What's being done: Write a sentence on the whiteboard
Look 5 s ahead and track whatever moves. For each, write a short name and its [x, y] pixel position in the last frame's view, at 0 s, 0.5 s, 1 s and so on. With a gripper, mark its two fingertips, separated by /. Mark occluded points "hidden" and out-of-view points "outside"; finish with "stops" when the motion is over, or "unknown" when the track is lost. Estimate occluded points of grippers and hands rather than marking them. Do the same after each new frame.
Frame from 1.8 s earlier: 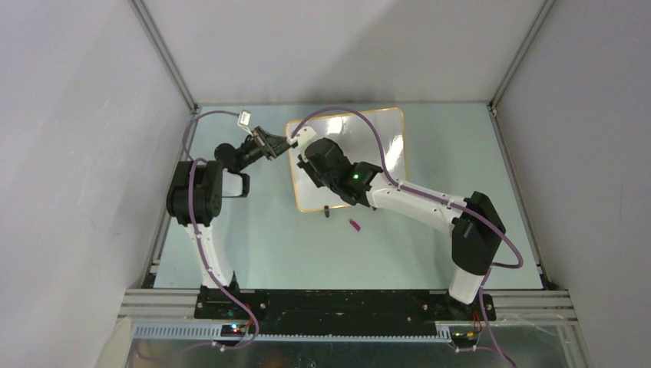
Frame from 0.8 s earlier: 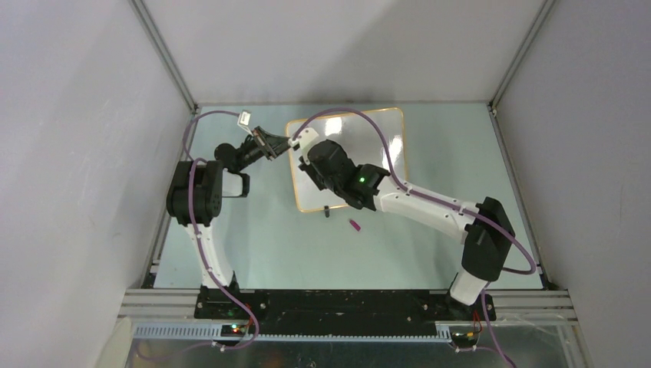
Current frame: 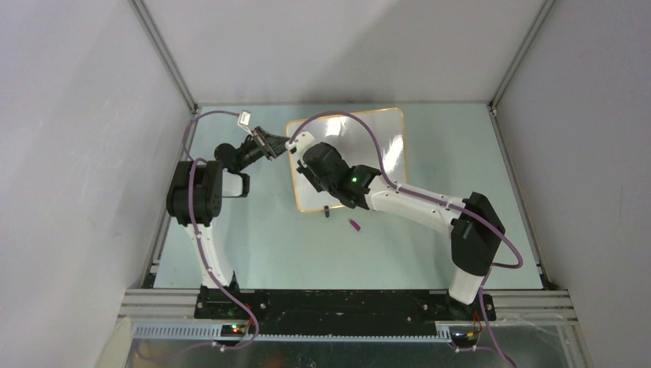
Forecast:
robot's right gripper: [315, 172]/[316, 171] [315, 175]/[316, 174] [317, 184]/[318, 183] [321, 168]/[322, 167] [322, 172]/[324, 171] stops

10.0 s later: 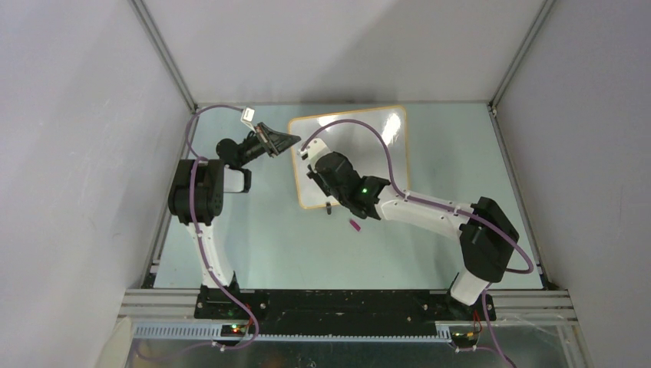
robot's right gripper: [324, 174]/[325, 173] [325, 173]/[326, 172] [326, 173]/[327, 172] [328, 171]/[330, 170] [329, 175]/[331, 174] [332, 180]/[333, 179] [336, 172]/[337, 171] stops

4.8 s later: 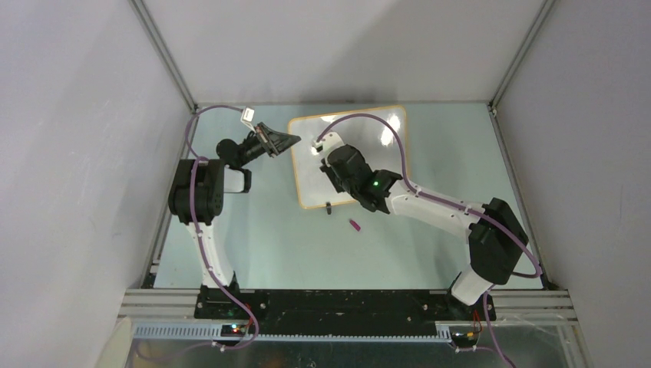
robot's right gripper: [336, 172]/[338, 171] [338, 172]/[339, 171] [338, 171]/[339, 170] [337, 168]/[339, 167] [332, 168]/[333, 167] [332, 171]/[333, 170] [335, 178]/[336, 177] [338, 177]/[340, 176] [343, 168]/[345, 167] [358, 158]/[359, 158] [349, 167]/[350, 166]

